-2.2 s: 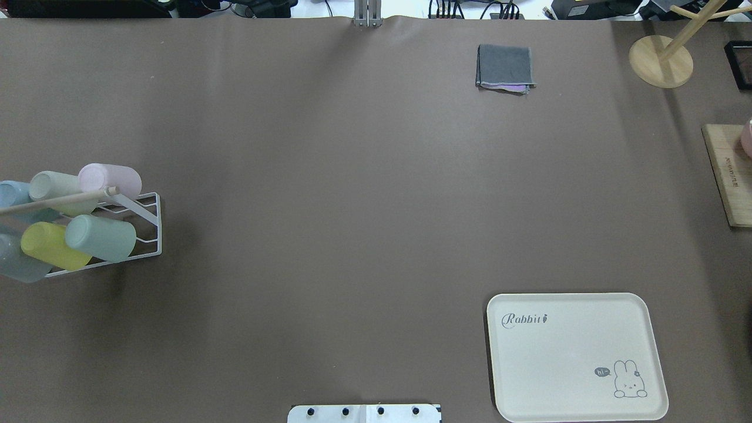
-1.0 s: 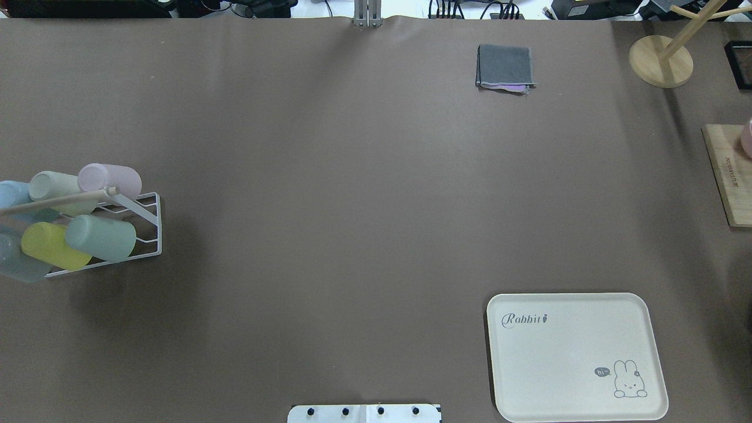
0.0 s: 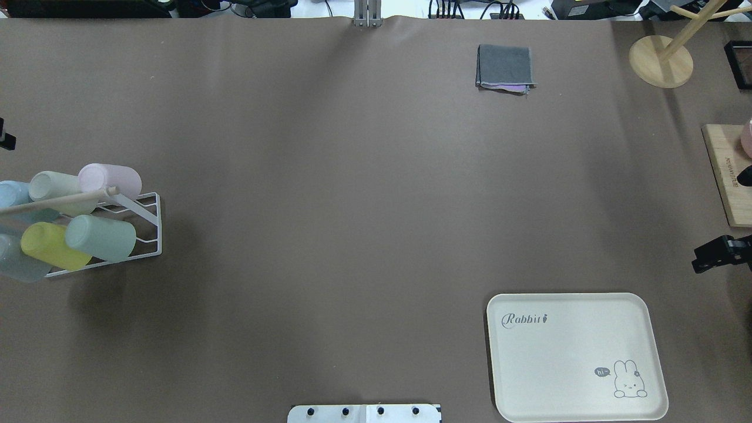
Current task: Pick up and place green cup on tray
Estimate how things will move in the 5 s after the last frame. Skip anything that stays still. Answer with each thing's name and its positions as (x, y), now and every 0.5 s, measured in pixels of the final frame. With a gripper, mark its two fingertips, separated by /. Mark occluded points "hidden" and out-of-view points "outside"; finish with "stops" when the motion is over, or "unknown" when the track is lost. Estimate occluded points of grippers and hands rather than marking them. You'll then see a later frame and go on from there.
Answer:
robot's left gripper: outside/(11, 146) (28, 189)/(83, 182) (72, 220)/(126, 212) (101, 245)/(155, 240) (125, 268)/(178, 270) (144, 302)/(196, 312) (129, 306)/(175, 336) (122, 302)/(152, 346) (121, 295)/(128, 343) (130, 288)/(117, 332) (146, 280)/(117, 317)
robot's right gripper: (696, 266)/(747, 265) (679, 291)/(726, 283) (663, 307)/(710, 303) (654, 318)/(699, 314) (649, 322)/(693, 321) (637, 325)/(678, 325) (638, 331)/(669, 331) (644, 333)/(665, 333) (644, 333)/(664, 333) (646, 332)/(659, 332) (650, 332)/(655, 332)

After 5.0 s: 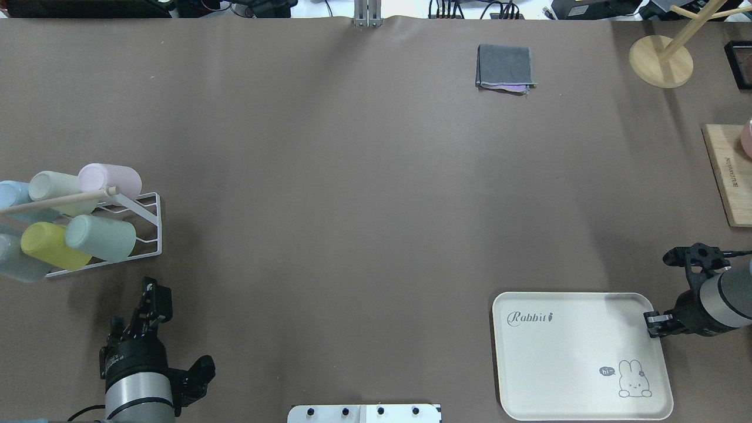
white rabbit tray: (582, 356) (578, 357) (572, 357) (573, 356) (573, 356) (570, 351) (531, 312) (477, 258) (428, 243) (378, 255) (347, 263)
robot's left gripper: (147, 280)/(118, 316) (151, 269)/(115, 301) (140, 250)/(102, 281) (138, 242)/(100, 273) (139, 240)/(103, 271) (128, 237)/(93, 267) (130, 236)/(95, 265) (133, 235)/(98, 263) (131, 231)/(98, 260) (127, 225)/(94, 253) (128, 224)/(96, 252)
robot's right gripper: (650, 332)/(655, 332) (651, 334)/(654, 334) (645, 333)/(648, 333) (644, 334)/(646, 334) (651, 333)/(654, 333) (647, 325)/(649, 325) (609, 288)/(611, 288) (553, 242)/(555, 243) (505, 225)/(508, 226) (457, 234)/(459, 234) (425, 239)/(427, 239)

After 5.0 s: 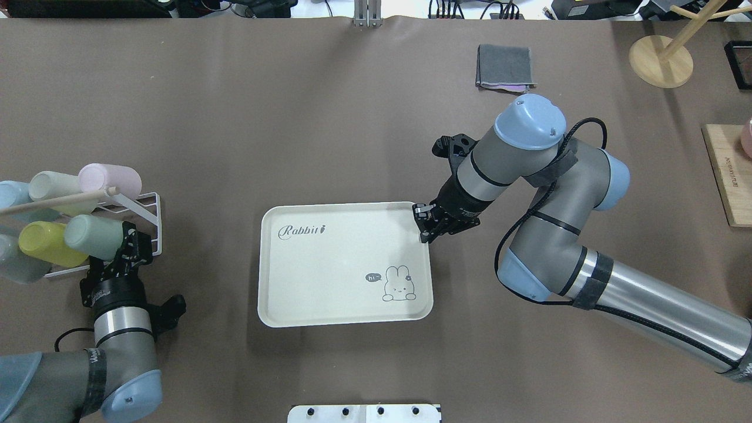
white rabbit tray: (345, 263) (330, 262) stops
green cup: (99, 237) (99, 236) (99, 232) (98, 227) (95, 223) (82, 218) (69, 210) (60, 203) (53, 200) (75, 184) (112, 189)
robot's left gripper: (128, 224)/(96, 252) (128, 224)/(98, 249) (131, 223)/(100, 246) (129, 212)/(97, 237) (128, 208)/(96, 233) (118, 204)/(86, 230) (103, 198)/(71, 224) (98, 196)/(67, 220) (82, 184)/(50, 209) (105, 175)/(77, 201) (163, 171)/(148, 197)
robot's right gripper: (424, 239)/(426, 239) (406, 237)/(409, 238) (406, 238)/(409, 238) (402, 224)/(433, 227) (441, 199)/(480, 203) (521, 199)/(560, 197) (585, 205)/(626, 205) (660, 197)/(702, 196) (716, 209)/outside outside outside

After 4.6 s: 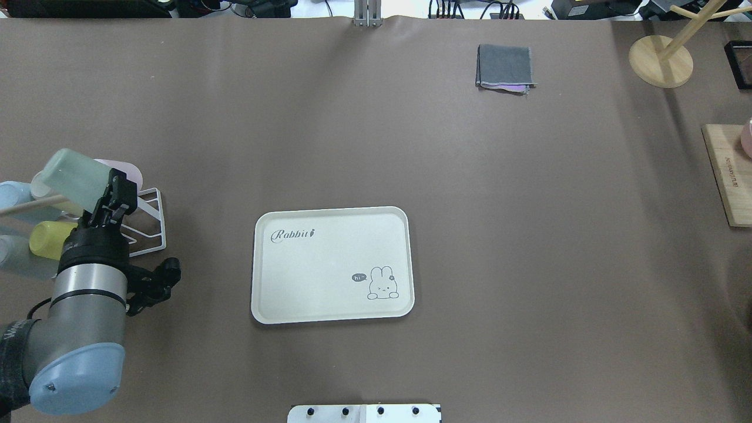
green cup: (80, 181) (120, 191) (159, 201) (200, 212) (249, 225) (288, 231) (316, 231) (332, 229) (334, 230) (332, 234) (331, 236)
robot's left gripper: (116, 174)/(91, 201) (170, 171)/(158, 197) (197, 183)/(198, 210) (220, 198)/(233, 225) (245, 208)/(267, 233) (280, 217)/(305, 240) (304, 218)/(331, 238) (324, 217)/(350, 234) (323, 220)/(351, 237) (319, 221)/(350, 240) (317, 222)/(350, 243)

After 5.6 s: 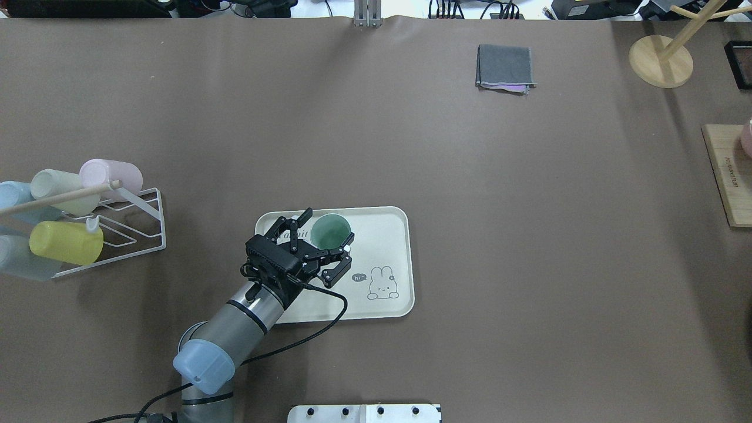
robot's left gripper: (313, 214)/(351, 237) (308, 193)/(348, 216) (292, 143)/(333, 169) (264, 79)/(306, 105) outside/(237, 22) outside outside outside outside outside outside

